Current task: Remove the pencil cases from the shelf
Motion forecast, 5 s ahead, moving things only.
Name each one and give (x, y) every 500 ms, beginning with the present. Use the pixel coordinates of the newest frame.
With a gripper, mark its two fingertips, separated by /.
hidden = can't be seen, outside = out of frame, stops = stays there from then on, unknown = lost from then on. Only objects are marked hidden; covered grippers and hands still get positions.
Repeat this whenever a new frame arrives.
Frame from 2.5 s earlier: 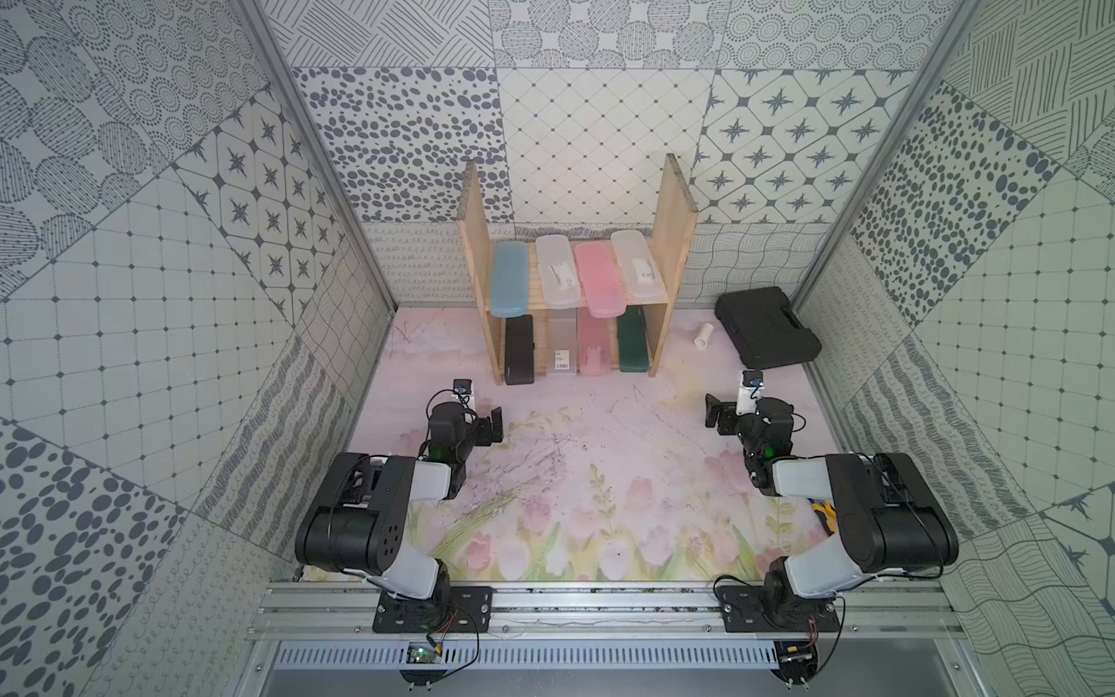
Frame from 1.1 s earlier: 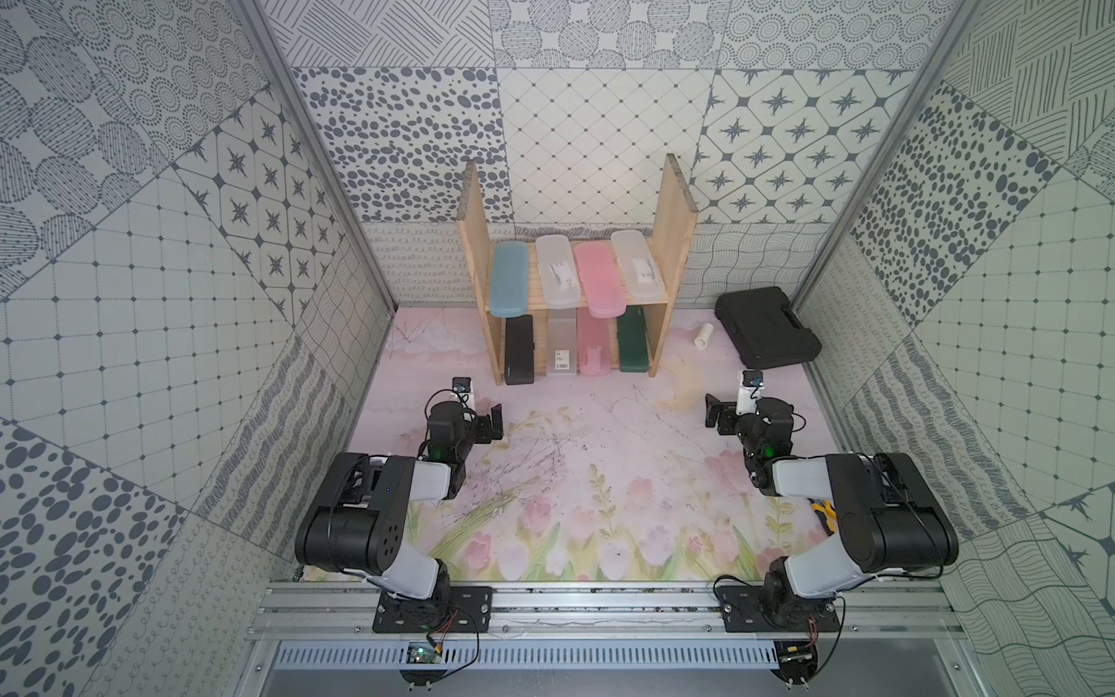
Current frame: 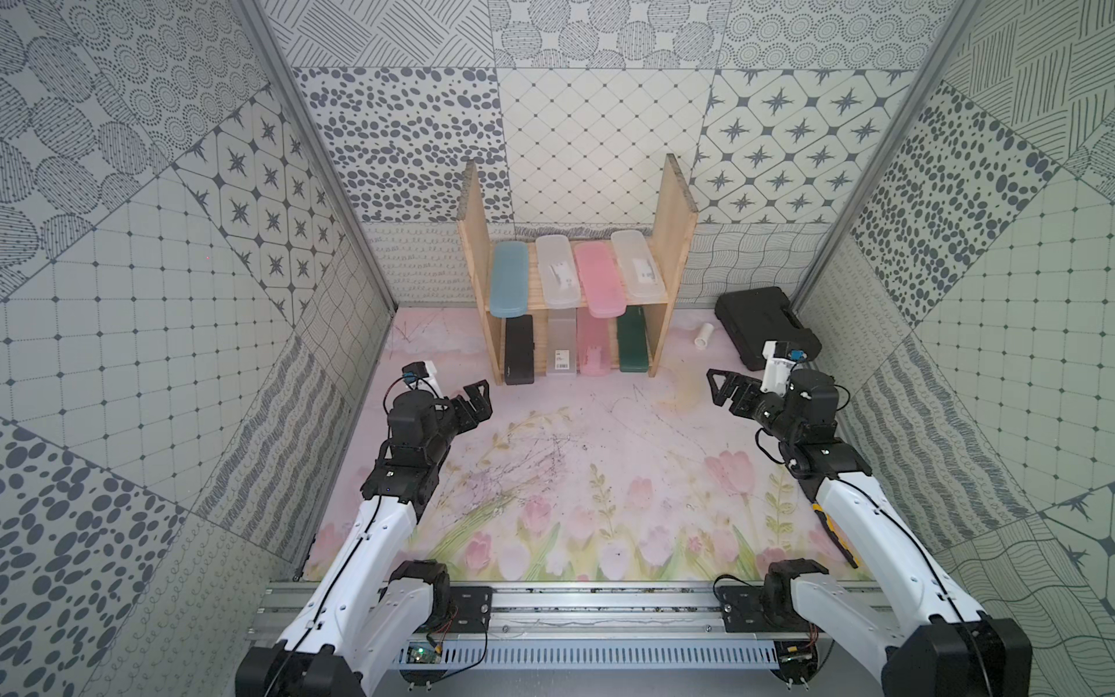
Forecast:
opaque pink pencil case: (599, 279) (599, 279) (599, 279) (599, 279) (598, 279) (596, 279) (596, 279) (596, 279) (599, 281) (613, 292) (628, 303)
robot's left gripper: (448, 396)/(485, 383) (472, 419)/(503, 407) (487, 421)/(516, 413) stops
robot's right gripper: (705, 373)/(739, 383) (632, 380)/(667, 380) (605, 335)/(649, 329) (593, 312)/(639, 303) (587, 307)/(632, 299) (584, 309)/(627, 300) (582, 306)/(623, 298) (586, 304)/(623, 298) (590, 306)/(626, 300) (611, 320)/(648, 314) (623, 338)/(660, 331)

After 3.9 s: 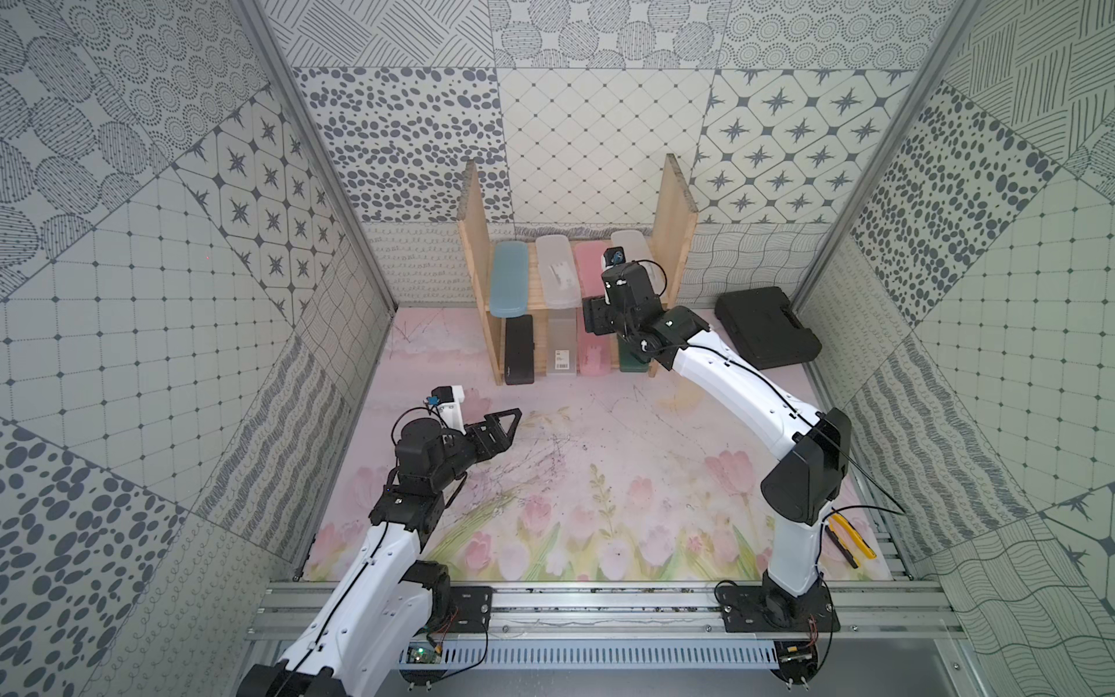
opaque pink pencil case: (596, 279) (610, 290) (625, 301) (632, 336) (621, 385) (594, 422) (573, 439) (562, 448) (561, 450) (561, 450) (544, 455)
robot's left gripper: (491, 419)/(518, 412) (491, 419)/(517, 412) (490, 418)/(517, 411) (488, 417)/(515, 411) (488, 417)/(515, 410) (486, 418)/(513, 411) (487, 426)/(514, 417) (488, 436)/(514, 425) (488, 437)/(514, 426) (482, 436)/(509, 423) (475, 438)/(503, 422)
robot's right gripper: (588, 304)/(624, 298) (608, 319)/(645, 313) (618, 332)/(655, 325) (638, 371)/(672, 359) (633, 432)/(660, 414) (605, 453)/(629, 437) (585, 467)/(611, 449) (562, 483)/(594, 461) (562, 458)/(597, 444) (552, 456)/(585, 449) (530, 466)/(562, 461)

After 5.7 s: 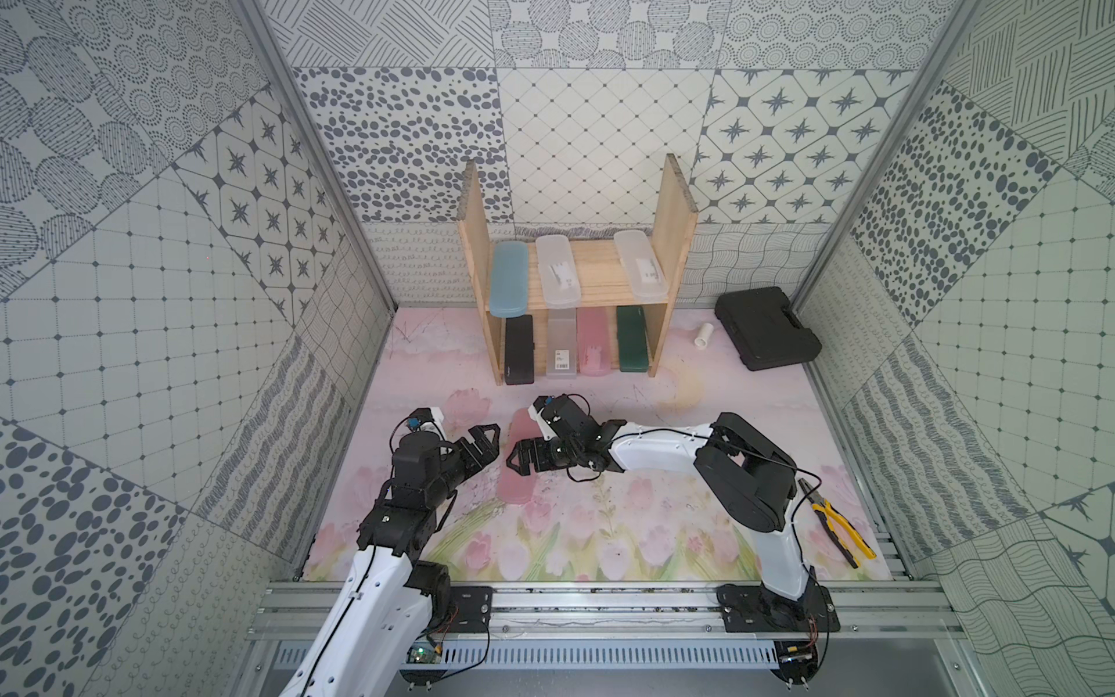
black pencil case: (519, 348) (519, 348) (519, 348) (519, 348) (519, 348) (519, 348) (519, 348) (516, 355) (517, 382) (521, 417) (493, 434)
robot's left gripper: (466, 444)/(497, 427) (466, 444)/(496, 426) (484, 421)/(516, 405) (503, 387)/(541, 380) (505, 369)/(543, 367) (507, 366)/(540, 367) (506, 365)/(535, 365) (502, 374)/(531, 374) (500, 405)/(531, 405) (505, 446)/(538, 448) (479, 463)/(513, 461)
robot's right gripper: (507, 463)/(540, 458) (501, 450)/(534, 447) (570, 411)/(605, 406) (615, 415)/(656, 402) stops

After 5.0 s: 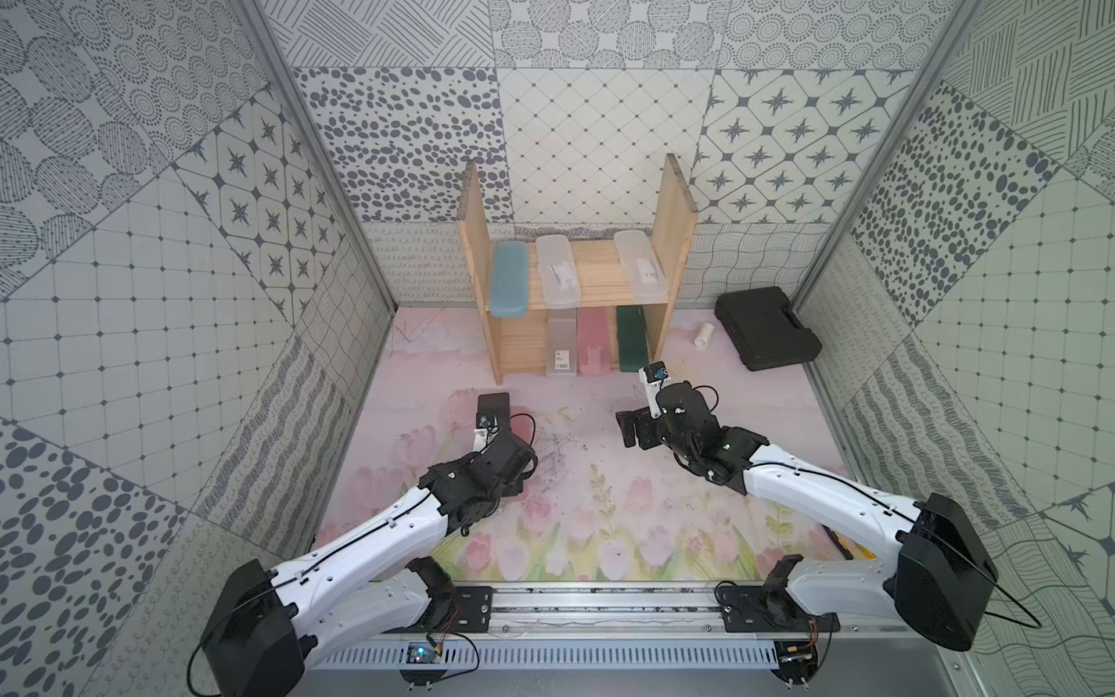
black pencil case: (493, 434) (472, 450) stops
robot's left gripper: (479, 463)/(513, 461) (462, 471)/(495, 463) (463, 470)/(495, 461) (454, 478)/(495, 464) (452, 465)/(495, 449) (476, 438)/(516, 430) (486, 434)/(524, 430) stops
robot's right gripper: (617, 415)/(658, 403) (617, 416)/(657, 404) (615, 417)/(655, 404) (615, 418)/(655, 405) (610, 419)/(649, 407) (573, 375)/(616, 362) (542, 314)/(588, 302) (539, 279)/(584, 269) (538, 290)/(580, 279) stops

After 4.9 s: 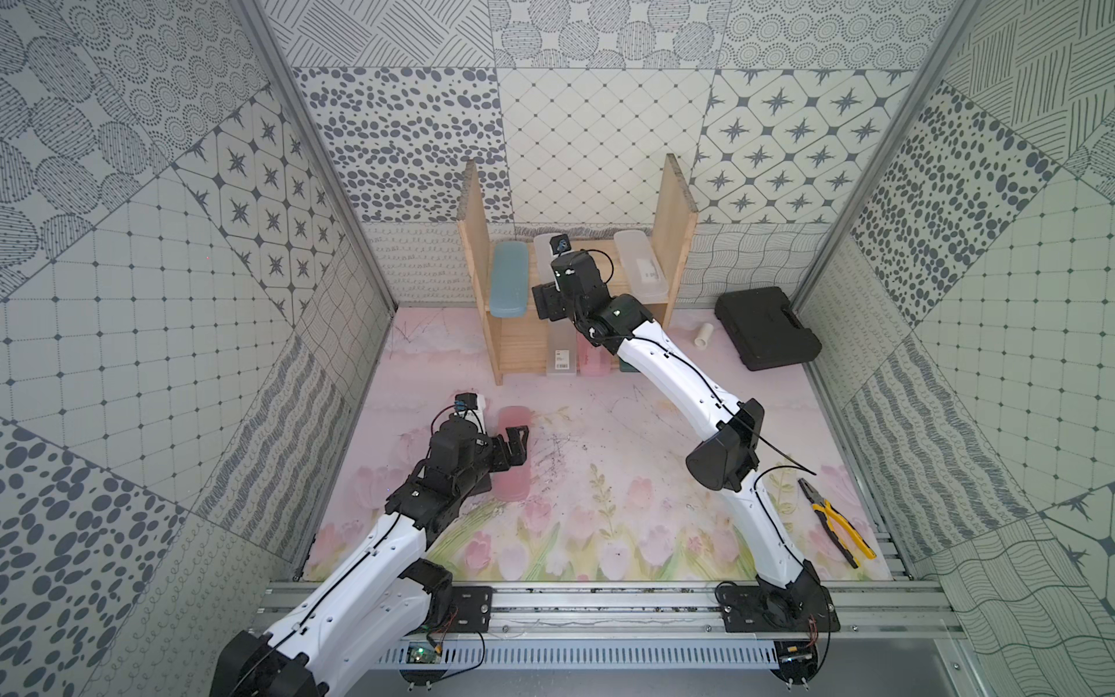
translucent white pencil case: (552, 270) (551, 268) (564, 279) (598, 306) (624, 344) (605, 402) (582, 441) (565, 447) stops
robot's left gripper: (488, 430)/(526, 427) (488, 430)/(526, 427) (487, 430)/(525, 427) (485, 428)/(524, 425) (484, 428)/(523, 424) (483, 427)/(522, 423) (481, 427)/(520, 423) (479, 427)/(519, 422) (479, 427)/(519, 422) (478, 426)/(518, 421) (480, 380)/(521, 372)
robot's right gripper: (539, 290)/(579, 279) (541, 289)/(576, 280) (551, 298)/(587, 288) (591, 330)/(628, 320) (623, 374)/(658, 362) (612, 442)/(641, 427) (582, 462)/(612, 444) (562, 473)/(594, 458) (544, 470)/(577, 459) (540, 477)/(580, 465) (576, 430)/(613, 423)

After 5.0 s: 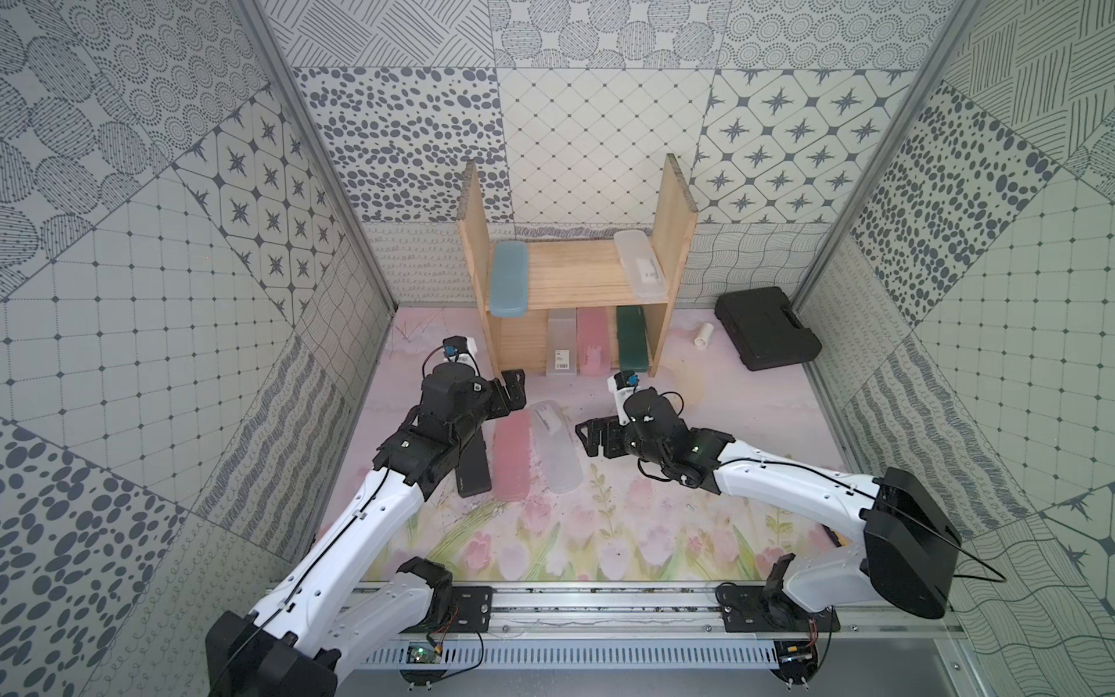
blue pencil case: (509, 279) (509, 279) (509, 279) (509, 279) (514, 277) (519, 273) (521, 273) (522, 276) (532, 295) (549, 350) (588, 414)
robot's left gripper: (480, 380)/(521, 372) (486, 323)/(531, 314) (487, 309)/(533, 304) (494, 307)/(538, 305) (507, 300)/(551, 302) (508, 290)/(551, 292) (510, 287)/(550, 288) (508, 292)/(545, 293) (510, 311)/(549, 314) (520, 373)/(559, 380) (561, 434)/(598, 447)
robot's right gripper: (576, 430)/(613, 423) (622, 416)/(661, 406) (626, 421)/(665, 410) (628, 419)/(667, 409) (628, 419)/(666, 409) (628, 419)/(666, 410) (628, 419)/(666, 409) (629, 420)/(667, 410) (631, 419)/(669, 410) (649, 411)/(690, 405) (663, 404)/(707, 401)

